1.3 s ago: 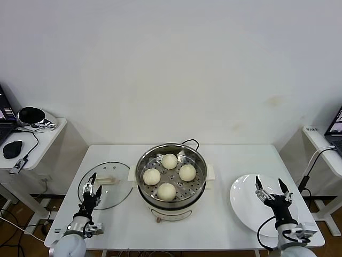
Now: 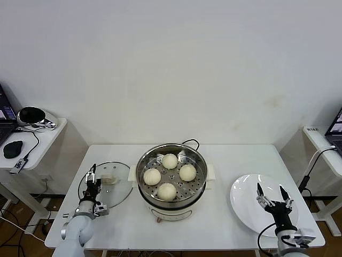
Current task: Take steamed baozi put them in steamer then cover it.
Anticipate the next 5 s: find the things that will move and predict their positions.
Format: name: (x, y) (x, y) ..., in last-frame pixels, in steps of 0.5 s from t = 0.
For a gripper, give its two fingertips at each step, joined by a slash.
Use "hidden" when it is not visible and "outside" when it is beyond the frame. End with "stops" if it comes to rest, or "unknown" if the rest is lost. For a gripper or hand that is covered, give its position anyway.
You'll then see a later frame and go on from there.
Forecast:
glass lid with white handle: (106, 186) (106, 186) (106, 186) (105, 185) (92, 179) (78, 173) (81, 165) (118, 158) (154, 156) (172, 164) (174, 168)
robot's left gripper: (97, 163)/(102, 175) (98, 160)/(103, 172) (96, 161)/(102, 172) (99, 167)/(101, 171) (96, 169)/(97, 170) (75, 164)/(76, 165) (69, 143)/(70, 144) (109, 135)/(110, 137) (151, 133)/(151, 135) (169, 142)/(169, 144) (169, 146)/(170, 148)
robot's right gripper: (280, 187)/(259, 183) (279, 188)/(258, 184) (279, 189)/(258, 185) (280, 189)/(259, 185) (277, 185)/(257, 182) (278, 179)/(258, 175) (275, 175)/(255, 170) (278, 176)/(257, 172) (280, 179)/(259, 174) stops

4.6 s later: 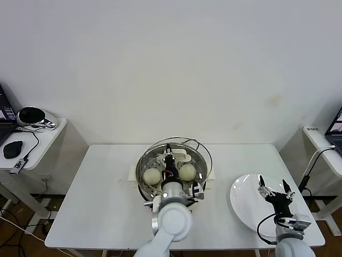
glass lid with white handle: (176, 166) (173, 169) (172, 170) stops
robot's left gripper: (170, 143)/(171, 145) (169, 146)/(169, 148) (168, 148)/(168, 150) (168, 151)/(168, 152) (168, 151)/(169, 153) (169, 148)/(171, 155) (171, 148)/(175, 164) (143, 151)/(156, 166) (112, 175)/(136, 184) (99, 212)/(124, 216) (93, 219)/(119, 222)
robot's right gripper: (282, 180)/(262, 176) (282, 180)/(261, 176) (282, 181)/(261, 176) (282, 180)/(261, 176) (281, 180)/(260, 176) (281, 180)/(260, 176) (283, 181)/(262, 177) (274, 187)/(253, 184) (258, 208)/(236, 208) (250, 215)/(229, 218) (249, 219)/(227, 223)

